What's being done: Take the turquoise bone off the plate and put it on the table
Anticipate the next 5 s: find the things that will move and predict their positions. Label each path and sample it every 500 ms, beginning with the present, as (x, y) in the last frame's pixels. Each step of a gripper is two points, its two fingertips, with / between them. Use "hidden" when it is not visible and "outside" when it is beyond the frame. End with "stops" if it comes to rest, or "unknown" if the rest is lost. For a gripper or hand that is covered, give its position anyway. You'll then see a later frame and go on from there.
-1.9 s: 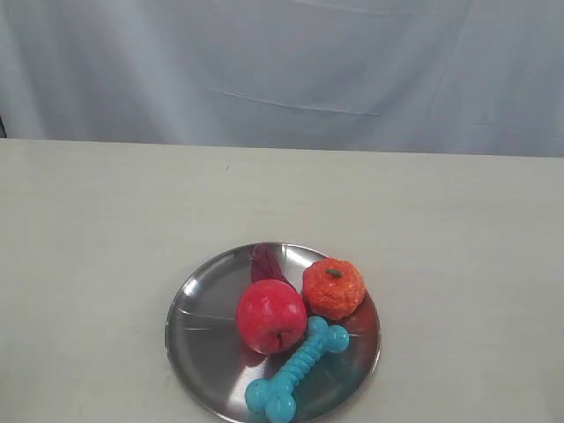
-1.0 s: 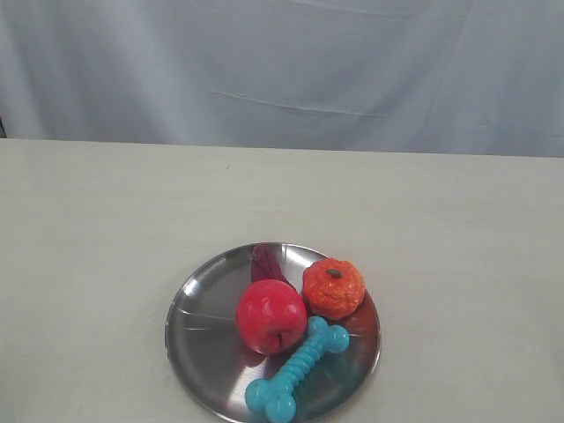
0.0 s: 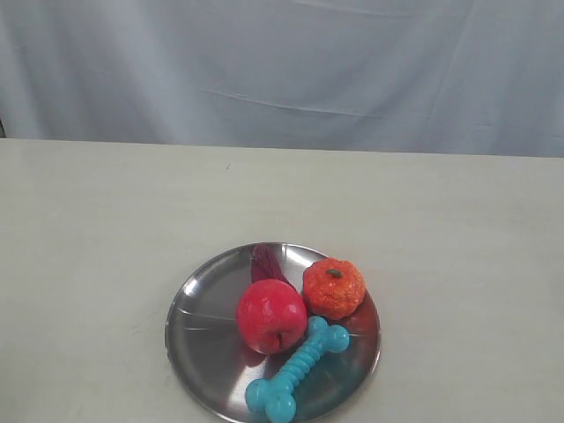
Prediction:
turquoise toy bone: (297, 368) (297, 368) (297, 368) (297, 368) (295, 367) (279, 354) (279, 354) (279, 354) (275, 349) (271, 344) (267, 341)
round steel plate: (272, 333) (272, 333) (272, 333) (272, 333) (271, 332) (256, 321) (256, 321) (256, 321) (255, 317) (253, 313) (252, 309)
red apple: (271, 316) (271, 316) (271, 316) (271, 316) (269, 315) (246, 296) (219, 306) (234, 303) (239, 296) (244, 289) (246, 283)
bumpy orange fruit: (333, 288) (333, 288) (333, 288) (333, 288) hidden hidden hidden (317, 278) (316, 276) (314, 273) (313, 271)
purple sweet potato: (271, 277) (271, 277) (271, 277) (271, 277) (269, 275) (258, 265) (258, 265) (258, 265) (258, 263) (257, 260) (256, 258)
robot's right gripper: outside (518, 154)/(518, 154) (382, 218)/(382, 218) (313, 362)/(327, 297) (319, 404)/(321, 344) (300, 387)/(301, 332) (305, 384)/(304, 328) (286, 361)/(286, 306) (274, 356)/(275, 304) (277, 365)/(277, 313) (269, 352)/(270, 317)

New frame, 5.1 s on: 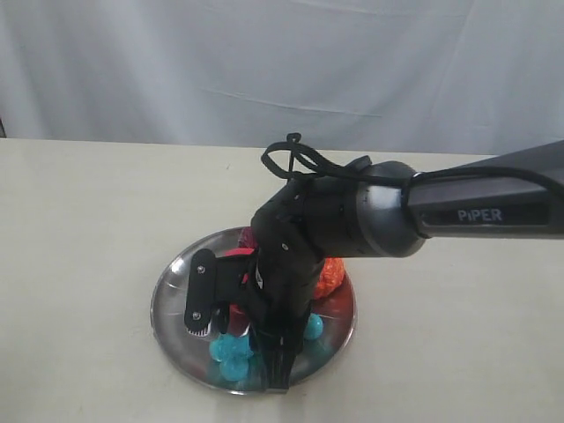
turquoise toy bone: (267, 342) (267, 342) (261, 305) (358, 200) (456, 95) (440, 217) (408, 286) stops
round steel plate: (253, 309) (253, 309) (264, 309) stops
red apple: (244, 282) (240, 283) (250, 278) (254, 279) stops
bumpy orange fruit: (314, 271) (315, 271) (330, 280) stops
purple sweet potato: (256, 258) (256, 258) hidden hidden (279, 261) stops
robot's right gripper: (269, 353)/(270, 316) (267, 362)/(269, 323) (259, 317)/(263, 285) (264, 197)/(280, 164) (440, 103)/(473, 90) (422, 227)/(450, 221) (398, 284)/(423, 279) (407, 219)/(431, 215) outside outside outside

